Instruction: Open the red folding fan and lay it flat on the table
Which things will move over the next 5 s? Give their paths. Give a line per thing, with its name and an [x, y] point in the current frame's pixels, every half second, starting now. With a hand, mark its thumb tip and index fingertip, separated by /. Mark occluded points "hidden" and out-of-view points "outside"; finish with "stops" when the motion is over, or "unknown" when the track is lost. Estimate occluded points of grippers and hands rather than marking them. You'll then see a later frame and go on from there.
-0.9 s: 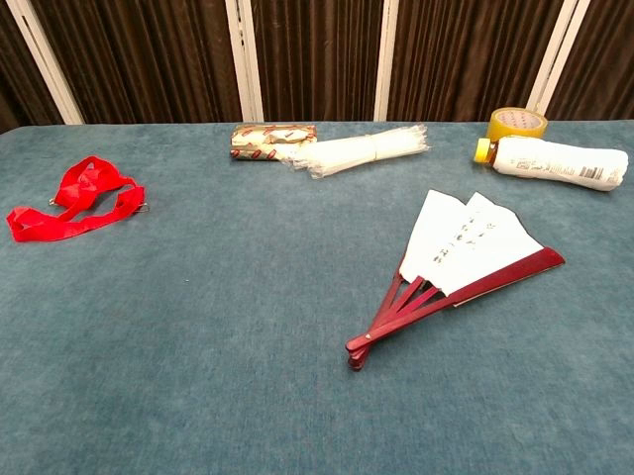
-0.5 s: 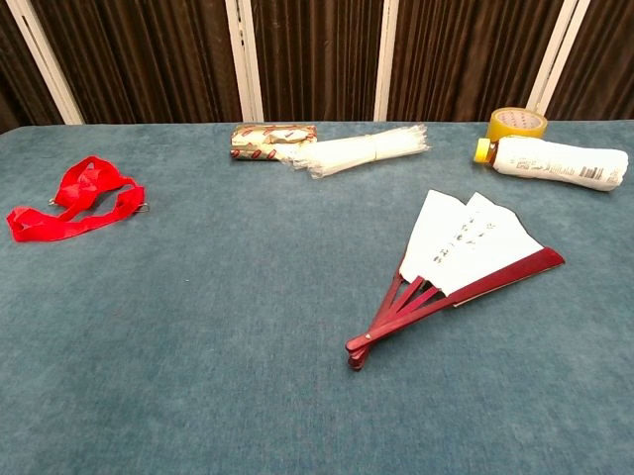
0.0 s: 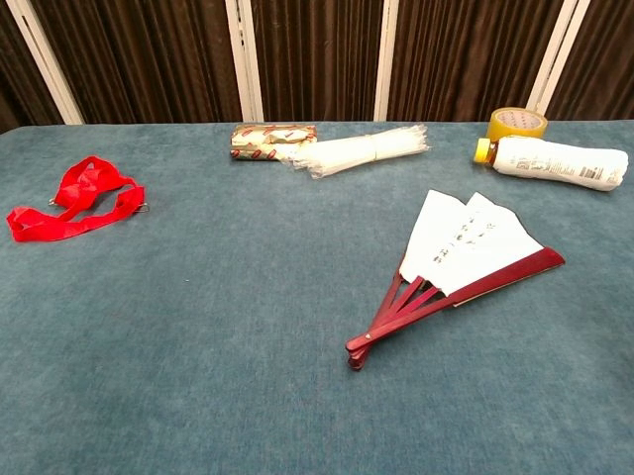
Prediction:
red folding fan: [456, 265] [456, 265] [456, 265] [456, 266] [459, 270] [458, 272] [457, 209] [435, 135] [406, 109] [368, 96] [337, 89]
left robot hand: outside outside outside outside outside outside outside outside [77, 133]/[113, 42] [134, 132]/[171, 45] [212, 139]/[239, 65]
right robot hand: outside [557, 314]/[530, 250] [497, 338]/[478, 291] [462, 346]/[447, 303] [443, 344]/[438, 311] [435, 324]/[435, 302] [435, 204]/[445, 184] [411, 79]/[429, 59] [375, 35]/[397, 16] [330, 12]/[353, 4] outside

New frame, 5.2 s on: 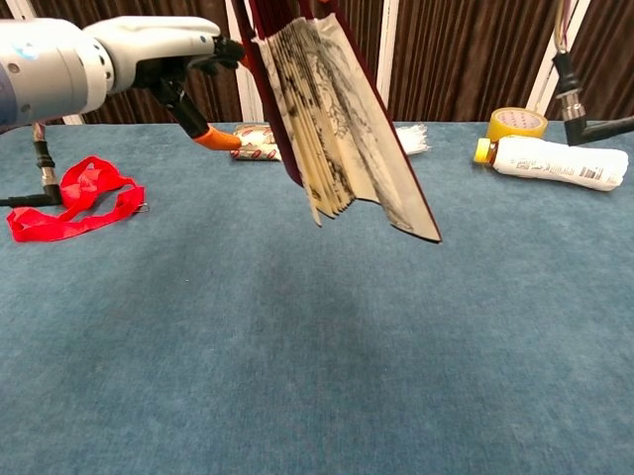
red folding fan: [330, 88] [339, 90] [328, 90] [352, 80] [379, 94] [399, 112] [417, 141] [398, 197] [353, 245] [357, 257] [357, 257]
left robot hand: [239, 143]/[260, 76] [274, 177]/[283, 121] [255, 156]/[248, 115] [175, 114]/[170, 78] [137, 97]/[131, 66] [153, 106]/[147, 77] [171, 138]/[166, 113] [159, 185]/[163, 161] [115, 209]/[144, 168] [53, 218]/[108, 127] [0, 173]/[27, 76]
right robot hand: outside outside [343, 0]/[363, 0] [408, 20]/[426, 2] [481, 62]/[498, 32] [512, 92]/[530, 66] [534, 133]/[551, 115] [561, 211]/[545, 165] [598, 284]/[513, 174] [632, 322]/[528, 215] outside

